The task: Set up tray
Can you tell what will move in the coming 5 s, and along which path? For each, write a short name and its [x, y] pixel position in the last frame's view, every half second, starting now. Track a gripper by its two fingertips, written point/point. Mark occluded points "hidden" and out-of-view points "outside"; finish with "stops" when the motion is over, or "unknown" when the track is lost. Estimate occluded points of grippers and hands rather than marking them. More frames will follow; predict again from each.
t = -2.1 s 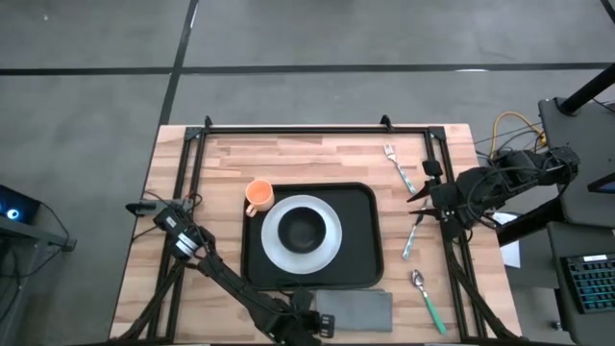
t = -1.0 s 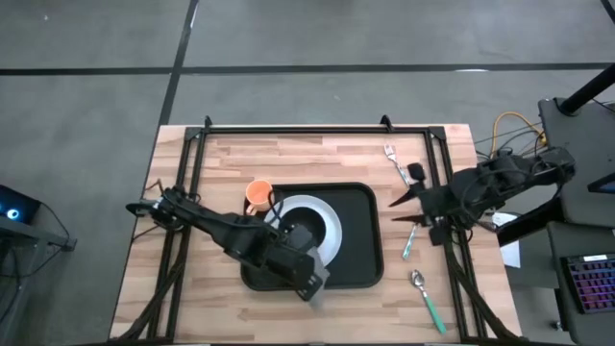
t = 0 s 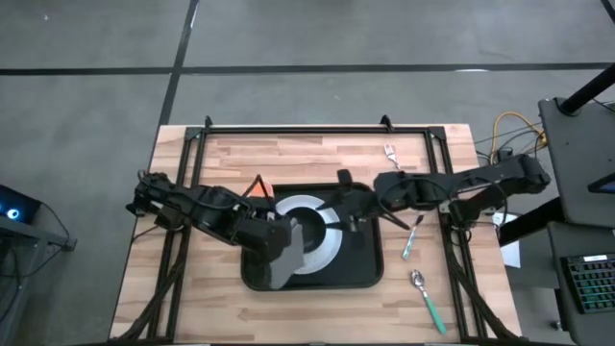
grey napkin: [287, 255] [294, 248] [298, 242] [300, 237] [302, 237] [315, 237] [351, 238] [355, 238] [359, 237] [359, 234] [357, 232]
robot's left gripper: [279, 247]/[279, 247] [284, 236]/[284, 236] [288, 229]/[288, 229] [289, 222]/[289, 222] [288, 219]/[288, 219] [284, 216]/[284, 219] [261, 180]/[262, 193] [262, 183]/[263, 195] stops
robot's right gripper: [318, 224]/[316, 210] [309, 233]/[304, 215] [299, 228]/[296, 210] [301, 229]/[298, 213] [304, 230]/[302, 219] [315, 223]/[315, 223] [355, 245]/[355, 245] [363, 246]/[363, 246] [364, 220]/[364, 220] [358, 211]/[358, 211] [357, 212]/[357, 211]

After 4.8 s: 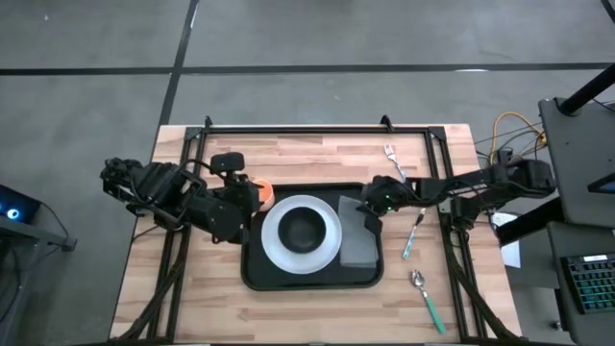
fork with patterned handle: [401, 169] [401, 169] [401, 169] [401, 169] [401, 169] [400, 170] [400, 173] [400, 179] [401, 184] stops
robot's left gripper: [263, 186]/[264, 198] [263, 190]/[264, 202] [263, 191]/[264, 202] [263, 191]/[264, 202] [263, 191]/[264, 202] [263, 191]/[264, 202] [263, 201]/[264, 212] [263, 204]/[263, 215] stops
robot's right gripper: [356, 209]/[356, 209] [355, 206]/[356, 200] [386, 161]/[394, 154] [398, 159]/[410, 154] [394, 163]/[404, 158] [393, 169]/[400, 165] [393, 172]/[396, 171] [396, 173]/[397, 173] [395, 183]/[395, 183] [395, 183]/[395, 183] [391, 177]/[399, 174]

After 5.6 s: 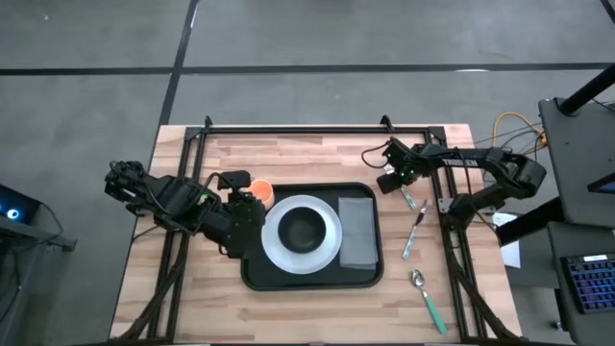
fork with patterned handle: [401, 185] [386, 202] [371, 218] [348, 226] [348, 228] [347, 229] [347, 231] [347, 233] [347, 234] [347, 236] [348, 239]
robot's left gripper: [263, 207]/[263, 218] [262, 208]/[263, 219] [262, 207]/[262, 219] [240, 226]/[236, 237] [239, 235]/[235, 245] [240, 247]/[235, 256] [236, 245]/[230, 253] [230, 243]/[225, 251] stops
robot's right gripper: [395, 186]/[399, 184] [402, 191]/[402, 191] [369, 214]/[370, 213] [346, 222]/[346, 222] [346, 223]/[346, 223] [348, 226]/[348, 226] [346, 228]/[346, 228] [347, 231]/[347, 231] [343, 232]/[347, 232] [350, 228]/[359, 227] [384, 244]/[394, 245]

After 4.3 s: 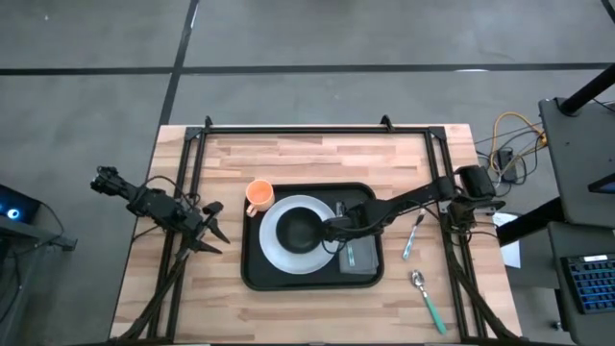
knife with patterned handle: [415, 230] [415, 230] [415, 230] [415, 230] [415, 230] [415, 230] [415, 230] [412, 229] [396, 230] [371, 227] [358, 228]
robot's right gripper: [341, 230]/[349, 229] [376, 236]/[385, 236] [398, 242]/[408, 244] [405, 222]/[413, 224] [405, 227]/[412, 228] [411, 227]/[419, 228] [410, 230]/[419, 232] [409, 231]/[412, 232] [402, 236]/[402, 236] [373, 230]/[373, 230] [358, 232]/[358, 231]

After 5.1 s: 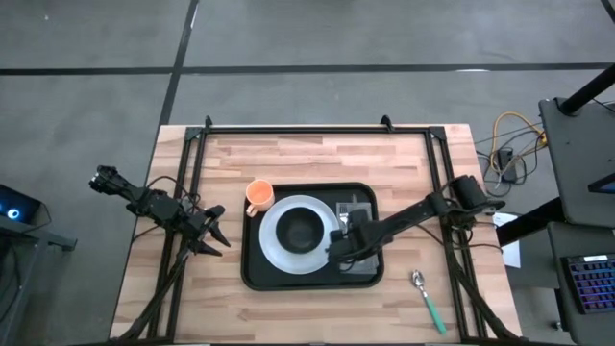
spoon with green handle: [429, 302] [429, 302] [429, 302] [429, 302] [429, 302] [428, 302] [420, 296] [392, 262] [368, 235] [365, 235] [362, 235]
robot's right gripper: [357, 233]/[357, 232] [352, 236]/[353, 236] [351, 238]/[356, 236] [387, 273]/[396, 268] [420, 303]/[432, 297] [419, 303]/[428, 299] [422, 301]/[423, 300] [405, 261]/[407, 260] [363, 229]/[364, 228] [365, 237]/[366, 237] [360, 232]/[361, 232]

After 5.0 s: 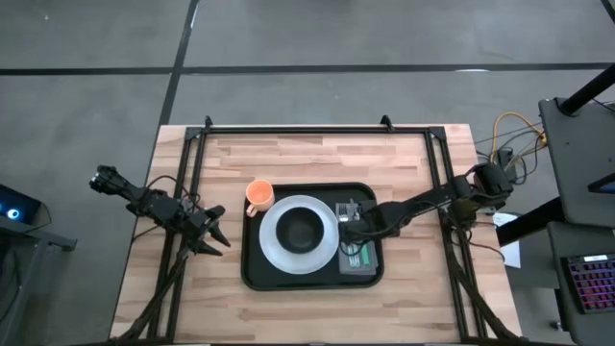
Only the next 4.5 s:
robot's left gripper: [229, 247]/[224, 255] [229, 248]/[224, 255] [232, 242]/[228, 250] [238, 225]/[236, 234] [240, 207]/[240, 216] stops
robot's right gripper: [360, 232]/[361, 232] [360, 231]/[363, 231] [358, 231]/[365, 230] [360, 216]/[367, 212] [359, 219]/[363, 213] [367, 224]/[369, 217] [375, 228]/[375, 220] [387, 242]/[384, 234] [393, 237]/[391, 229] [396, 236]/[394, 228]

